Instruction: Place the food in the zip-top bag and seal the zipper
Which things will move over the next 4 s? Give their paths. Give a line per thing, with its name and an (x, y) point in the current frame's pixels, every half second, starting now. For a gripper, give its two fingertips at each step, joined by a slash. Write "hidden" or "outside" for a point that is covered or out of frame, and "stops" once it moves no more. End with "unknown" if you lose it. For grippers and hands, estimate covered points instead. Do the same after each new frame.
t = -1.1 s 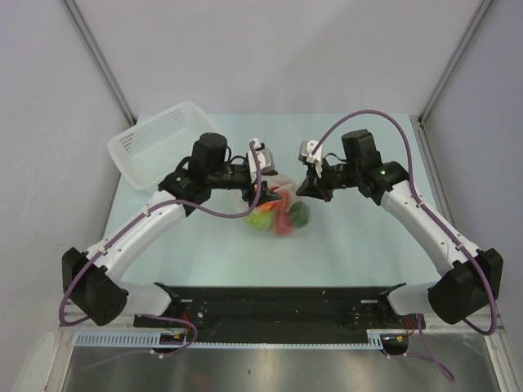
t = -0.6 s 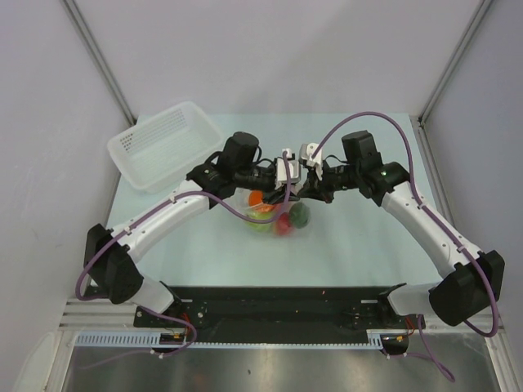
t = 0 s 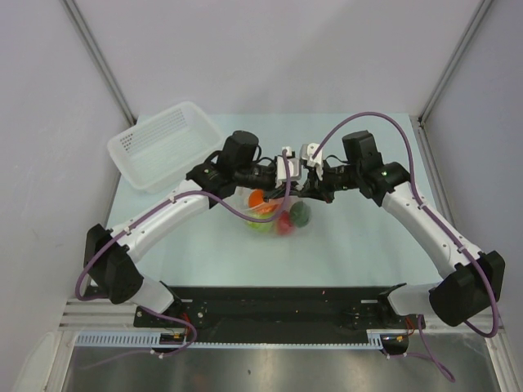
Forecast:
clear zip-top bag with white dots: (275, 209) (279, 209) (285, 206) (290, 201) (293, 195) (294, 165) (288, 185) (288, 212) (287, 216)
orange toy fruit: (261, 200) (264, 200) (270, 197) (275, 192) (277, 182) (279, 152) (274, 190) (267, 225) (266, 229)
light green apple: (261, 219) (263, 219) (269, 218) (274, 212) (276, 203) (276, 171) (278, 184) (276, 209) (275, 212)
red apple: (278, 203) (281, 201) (287, 199) (292, 195) (295, 187) (295, 158) (291, 175) (292, 199) (292, 203)
red and yellow peach: (284, 224) (286, 224) (292, 223) (296, 218) (298, 212) (296, 181) (274, 173) (268, 189) (268, 192)
dark green avocado: (300, 214) (303, 214) (309, 211) (315, 207) (317, 202) (317, 173) (306, 190) (307, 210) (307, 213)
left gripper: (298, 194)/(297, 190) (295, 190)/(295, 187) (281, 186)/(280, 183) (266, 182)/(266, 179) (250, 174)/(250, 170) (247, 143)/(247, 140) (248, 197)/(248, 193) (247, 246)/(248, 208) (248, 220)/(238, 172)
right gripper: (298, 195)/(298, 193) (301, 194)/(301, 192) (308, 190)/(308, 187) (318, 185)/(319, 183) (327, 178)/(328, 176) (332, 154)/(332, 152) (323, 195)/(323, 192) (327, 237)/(327, 220) (334, 231)/(340, 200)

